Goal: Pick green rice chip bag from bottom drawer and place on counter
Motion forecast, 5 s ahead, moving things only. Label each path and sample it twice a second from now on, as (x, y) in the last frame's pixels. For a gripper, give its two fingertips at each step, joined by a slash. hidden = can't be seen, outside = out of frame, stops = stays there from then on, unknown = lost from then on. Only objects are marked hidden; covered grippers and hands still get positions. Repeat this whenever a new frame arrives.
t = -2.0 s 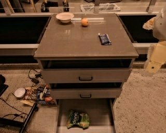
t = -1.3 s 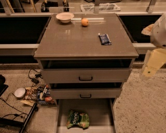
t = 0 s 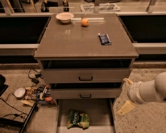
robot gripper with yellow fingers: (118, 114)/(124, 79) (109, 117)/(116, 86) (100, 121)/(109, 92) (94, 122)/(104, 96) (90, 125)/(100, 101) (87, 126)/(97, 102) (84, 127)/(93, 104) (81, 127)/(92, 106) (79, 128)/(90, 109) (78, 127)/(88, 111) (75, 126)/(84, 112)

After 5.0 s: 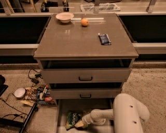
green rice chip bag: (77, 120) (76, 121) (76, 122) (76, 122) (78, 121) (81, 123) (84, 125) (84, 118) (87, 107) (90, 99) (92, 90)
robot gripper with yellow fingers: (75, 126)/(84, 112) (75, 125)/(81, 115) (75, 124)/(80, 116) (75, 124)/(80, 116) (77, 123)/(81, 115) (81, 125)/(84, 115) (83, 128)/(86, 116) (83, 120)/(86, 109) (86, 110)/(91, 99) (89, 102)/(95, 92) (90, 92)/(96, 82)

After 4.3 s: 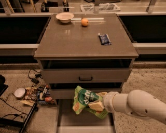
green rice chip bag: (90, 102) (91, 93) (93, 84) (93, 71) (91, 52) (86, 34) (73, 24) (68, 24) (66, 25) (66, 25) (59, 34)
robot gripper with yellow fingers: (89, 105)/(94, 95) (90, 95)/(96, 85) (91, 86)/(97, 76) (91, 73)/(97, 64) (89, 54)/(94, 45) (83, 35)/(88, 28) (71, 24)/(75, 19) (66, 25)/(70, 19) (64, 25)/(68, 19) (63, 25)/(68, 19) (60, 26)/(68, 17)

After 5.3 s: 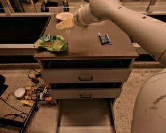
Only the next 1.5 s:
robot gripper with yellow fingers: (56, 27)/(68, 15) (66, 19)/(77, 8) (75, 10)/(87, 0) (89, 15)/(97, 0)

